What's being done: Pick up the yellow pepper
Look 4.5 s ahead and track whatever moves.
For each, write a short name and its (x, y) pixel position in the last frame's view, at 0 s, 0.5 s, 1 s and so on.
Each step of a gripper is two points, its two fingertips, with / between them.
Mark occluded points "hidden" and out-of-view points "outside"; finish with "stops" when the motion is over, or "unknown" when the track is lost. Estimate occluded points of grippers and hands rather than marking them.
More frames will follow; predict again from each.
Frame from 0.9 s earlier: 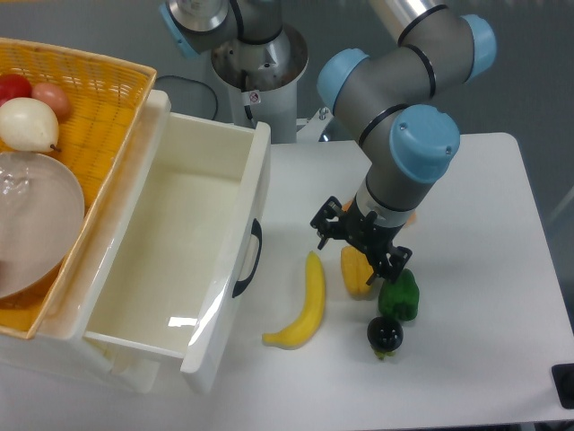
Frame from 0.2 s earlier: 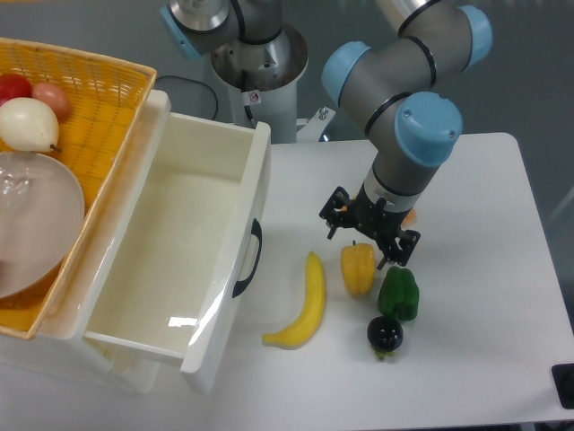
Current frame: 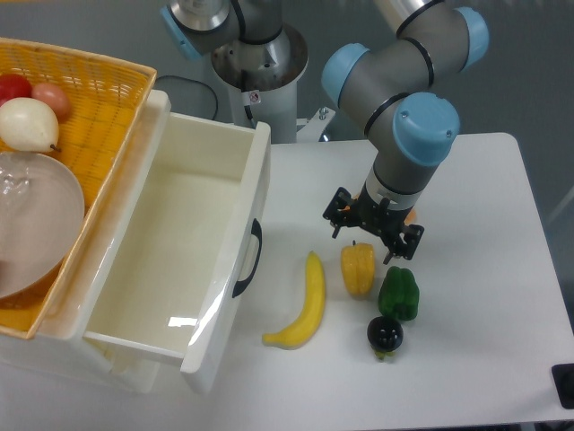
yellow bell pepper: (358, 268) (358, 268) (358, 268) (358, 268) (358, 268) (358, 268) (360, 269) (361, 265) (362, 260) (361, 254)
gripper: (386, 258)/(339, 235) (380, 254)/(331, 242) (376, 252)/(327, 245) (377, 270)/(331, 263) (381, 269)/(335, 262) (380, 270)/(335, 264) (376, 271)/(345, 266) (363, 270)/(357, 269) (356, 270)/(350, 268) (368, 253)/(363, 249)

